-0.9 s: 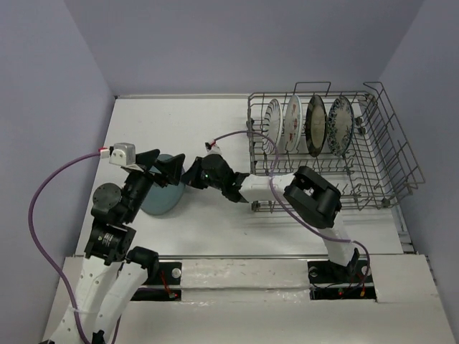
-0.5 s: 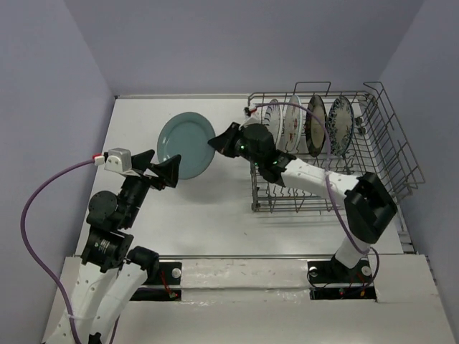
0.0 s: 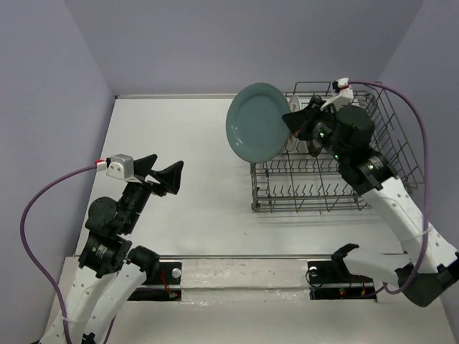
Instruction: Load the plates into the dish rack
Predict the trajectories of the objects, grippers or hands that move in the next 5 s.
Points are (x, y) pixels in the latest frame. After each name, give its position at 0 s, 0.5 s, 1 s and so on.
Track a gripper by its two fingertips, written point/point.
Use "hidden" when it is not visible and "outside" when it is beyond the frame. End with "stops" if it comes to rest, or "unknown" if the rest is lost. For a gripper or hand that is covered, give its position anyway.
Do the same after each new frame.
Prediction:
teal plate: (258, 123) (306, 147) (311, 157) (309, 154) (306, 153) (302, 156) (298, 158) (295, 162) (293, 164) (291, 166) (286, 170)
robot's right gripper: (283, 115)/(283, 115) (327, 130)/(327, 130) (329, 136)/(330, 136) (320, 133)/(320, 133) (317, 133)/(317, 133) (310, 137)/(310, 137) (306, 137)/(306, 137) (294, 142)/(300, 140) (286, 152)/(298, 150) (282, 155)/(301, 153) (284, 143)/(309, 141)

